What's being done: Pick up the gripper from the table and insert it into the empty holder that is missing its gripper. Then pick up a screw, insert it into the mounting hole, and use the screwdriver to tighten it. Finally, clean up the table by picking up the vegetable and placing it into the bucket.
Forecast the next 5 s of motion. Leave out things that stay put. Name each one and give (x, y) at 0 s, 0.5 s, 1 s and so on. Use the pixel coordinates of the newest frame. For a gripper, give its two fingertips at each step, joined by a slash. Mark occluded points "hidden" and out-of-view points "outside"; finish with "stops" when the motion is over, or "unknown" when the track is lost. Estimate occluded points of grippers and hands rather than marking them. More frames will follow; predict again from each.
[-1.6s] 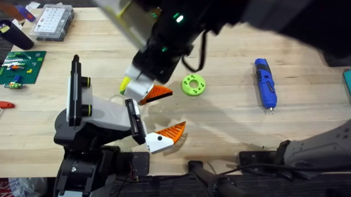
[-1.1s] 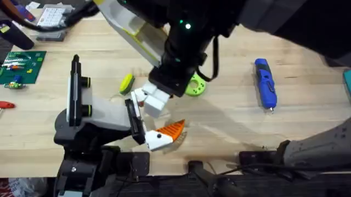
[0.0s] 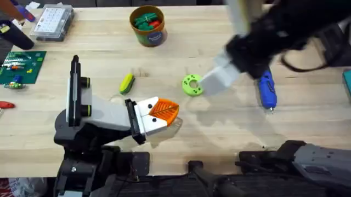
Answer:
blue electric screwdriver: (266, 84) (266, 84) (266, 84) (265, 84) (265, 83) (271, 66) (287, 15) hidden hidden (213, 4) (188, 15)
right gripper: (204, 92)/(206, 90) (225, 85)/(238, 82) (247, 78)/(269, 75) (252, 78)/(272, 76) (254, 78)/(269, 77) (257, 72)/(273, 72) outside outside outside outside outside

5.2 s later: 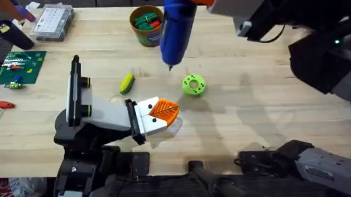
blue electric screwdriver: (178, 22) (166, 31) (158, 34) (148, 38) (136, 44) (135, 46) (133, 49) (133, 53) stops
right gripper: (177, 0)/(181, 0) (156, 8)/(162, 0) (147, 18)/(153, 3) (137, 31)/(143, 8) (126, 49)/(130, 21) (127, 57)/(130, 26) (126, 63)/(129, 33) (127, 68)/(129, 39) (127, 70)/(129, 41) stops

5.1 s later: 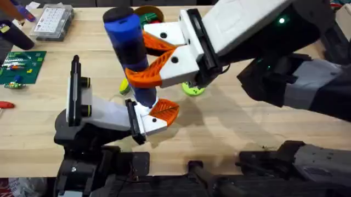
blue electric screwdriver: (132, 55) (131, 57) (131, 57) (131, 57) (136, 38) (159, 28) (209, 33) (240, 44) (236, 57) (235, 62) (234, 62)
left gripper: (179, 105)/(179, 107) (179, 105)/(179, 107) (179, 105)/(179, 107) (179, 105)/(179, 107) (179, 105)/(179, 107) (179, 105)/(179, 107) (179, 105)/(179, 107) (179, 106)/(179, 107) (179, 104)/(179, 106) (176, 100)/(180, 111) (167, 83)/(182, 109)
right gripper: (126, 70)/(128, 42) (124, 70)/(127, 43) (124, 70)/(127, 43) (124, 70)/(127, 43) (119, 29)/(123, 16) (138, 13)/(143, 6) (193, 34)/(200, 20) (225, 51)/(229, 36) (223, 65)/(226, 53) (223, 75)/(227, 55) (222, 65)/(225, 58)

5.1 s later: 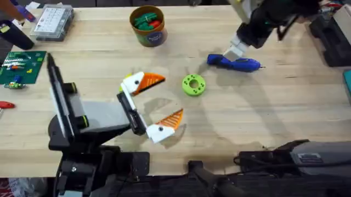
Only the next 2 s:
left gripper: (165, 79)/(183, 108) (155, 70)/(177, 92) (155, 70)/(177, 92) (152, 68)/(174, 89) (144, 65)/(168, 81)
right gripper: (222, 62)/(224, 60) (233, 53)/(235, 50) (233, 53)/(235, 50) (235, 51)/(247, 44) (243, 49)/(276, 29)

